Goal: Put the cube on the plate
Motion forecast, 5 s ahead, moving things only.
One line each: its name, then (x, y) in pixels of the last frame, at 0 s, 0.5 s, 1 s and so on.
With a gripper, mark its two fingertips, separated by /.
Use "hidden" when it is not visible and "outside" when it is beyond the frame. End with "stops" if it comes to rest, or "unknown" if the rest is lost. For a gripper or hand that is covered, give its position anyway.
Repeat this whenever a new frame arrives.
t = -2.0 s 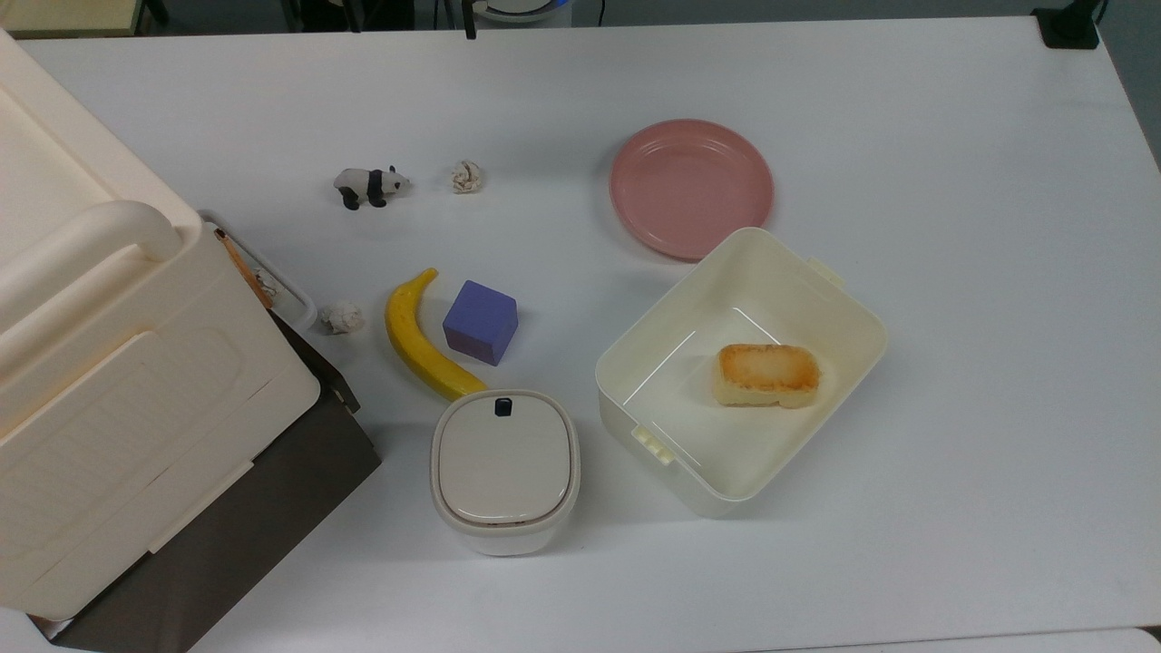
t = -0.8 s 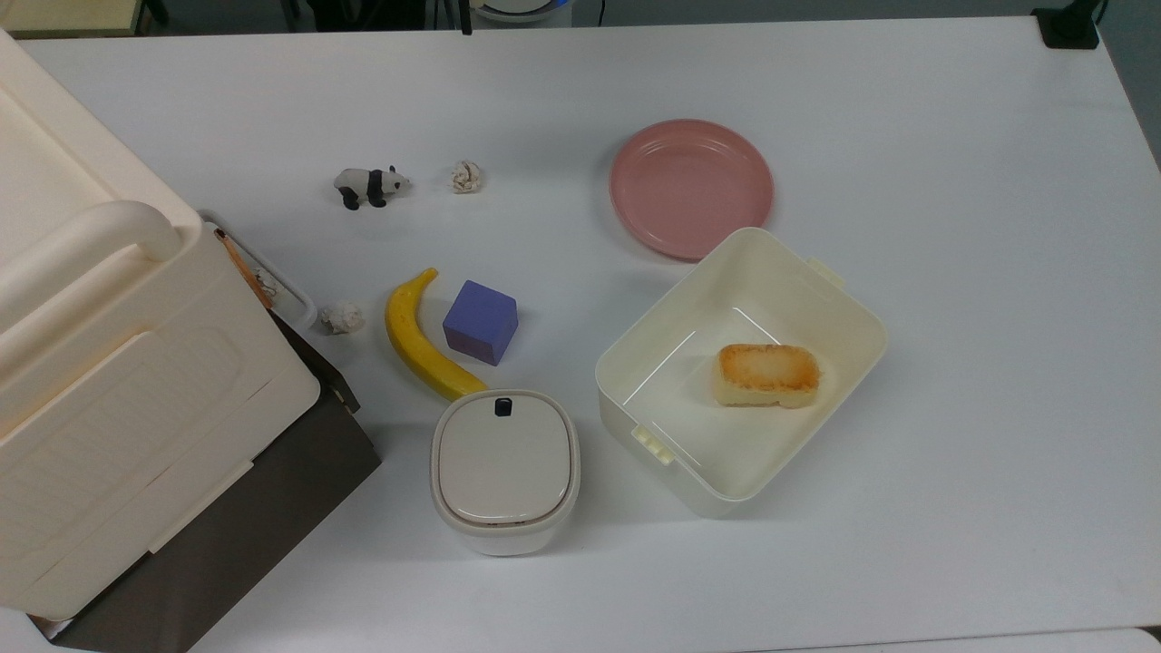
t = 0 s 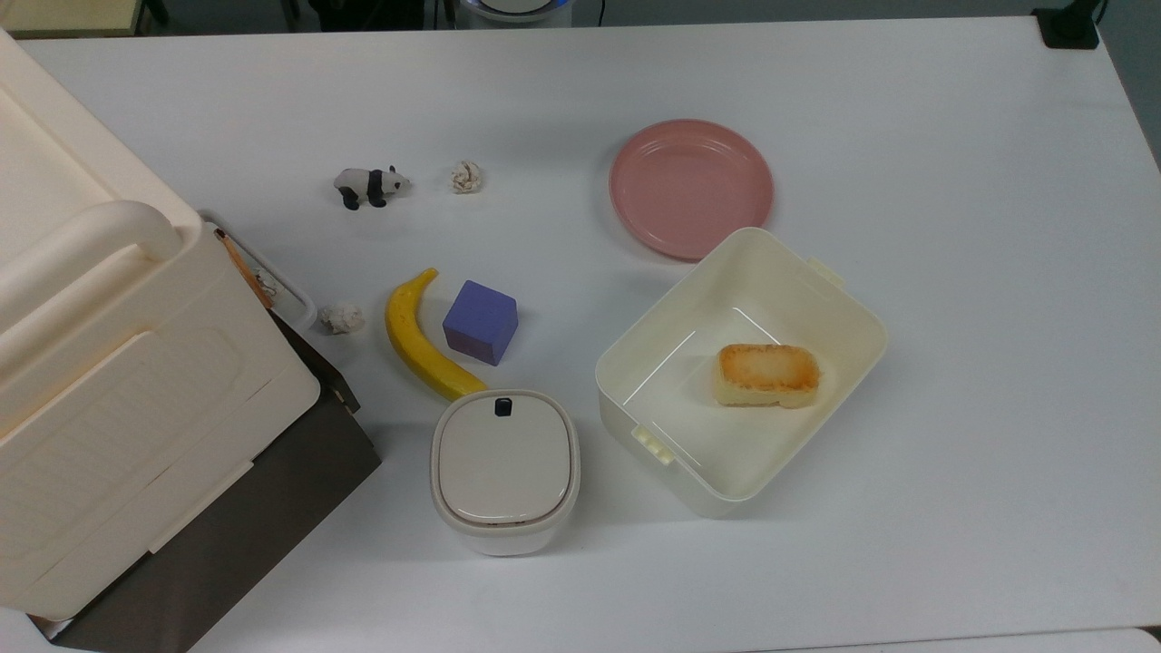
black robot gripper: outside outside outside outside (400, 135)/(430, 139) (409, 204)/(471, 220) (428, 250)/(515, 284) (462, 282)/(542, 320) (450, 287)/(527, 328) (441, 292)/(511, 331) (455, 288)/(510, 318)

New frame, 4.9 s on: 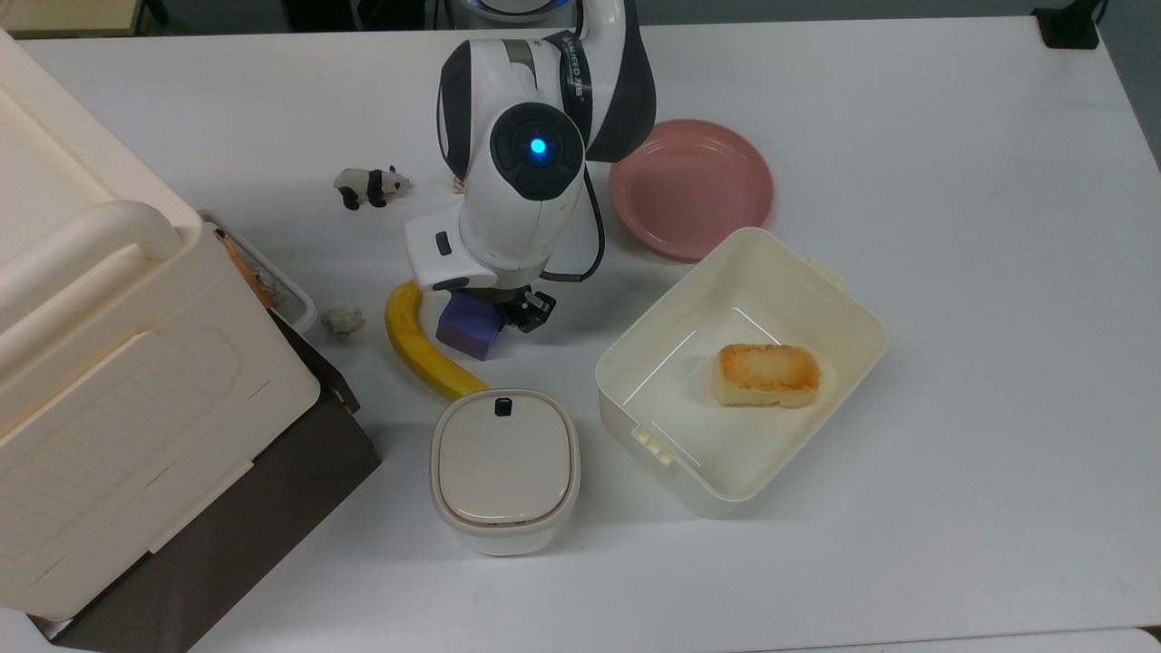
purple cube: (472, 319) (507, 279) (595, 205) (668, 144) (694, 131) (692, 143) (668, 167) stops
black robot gripper: (448, 296)/(502, 326) (484, 253)/(541, 281) (568, 184)/(631, 203) (636, 131)/(702, 142) (652, 113)/(723, 124) (654, 105)/(730, 120) (635, 103)/(717, 121) (547, 46)/(645, 69) outside outside outside

